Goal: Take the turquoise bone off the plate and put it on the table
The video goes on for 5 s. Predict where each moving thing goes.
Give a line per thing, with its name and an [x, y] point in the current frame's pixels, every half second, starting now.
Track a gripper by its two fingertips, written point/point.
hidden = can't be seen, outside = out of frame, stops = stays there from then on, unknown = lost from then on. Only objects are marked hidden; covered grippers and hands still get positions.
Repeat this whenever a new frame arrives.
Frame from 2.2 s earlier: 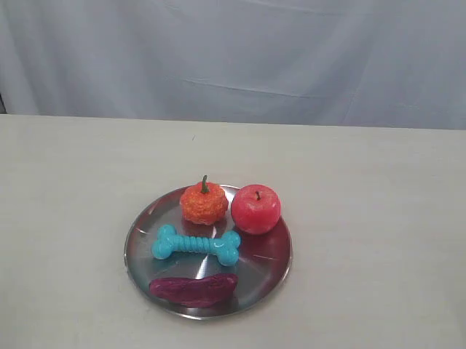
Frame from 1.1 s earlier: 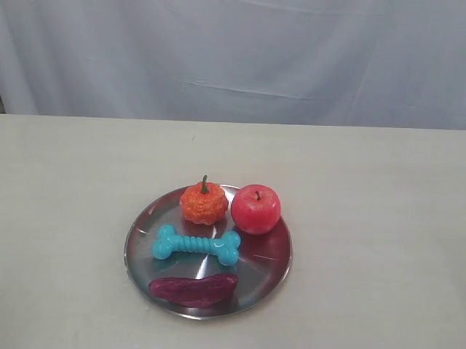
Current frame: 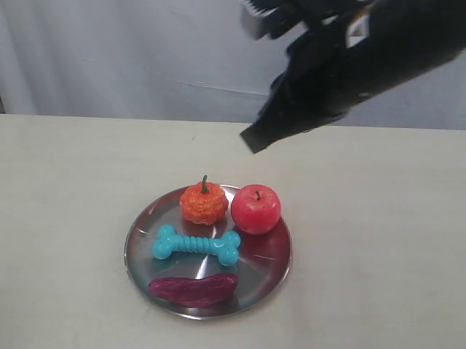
turquoise toy bone: [196, 245] [196, 245] [196, 245] [196, 245] [196, 245] [196, 245] [192, 246] [184, 199] [254, 160] [376, 140] [349, 202]
robot's right gripper: [270, 120]/[270, 120] [215, 215]/[215, 215] [177, 258]/[191, 227] [166, 242]/[182, 210] [177, 262]/[190, 232] [175, 265]/[188, 235] [176, 255]/[184, 237] [163, 206]/[173, 188] [244, 131]/[260, 118] [357, 131]/[378, 125] [333, 191]/[352, 187]

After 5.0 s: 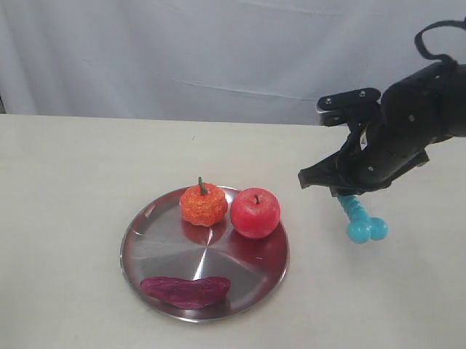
turquoise toy bone: [349, 202] [340, 227] [338, 237] [339, 239] [339, 246] [337, 249] stops
robot's right gripper: [333, 191]/[352, 187] [326, 221]/[344, 218] [325, 227]/[342, 224] [326, 230]/[344, 227] [327, 238]/[344, 235] [324, 236]/[343, 233] [317, 232]/[352, 226] [359, 169]/[404, 164] outside outside outside

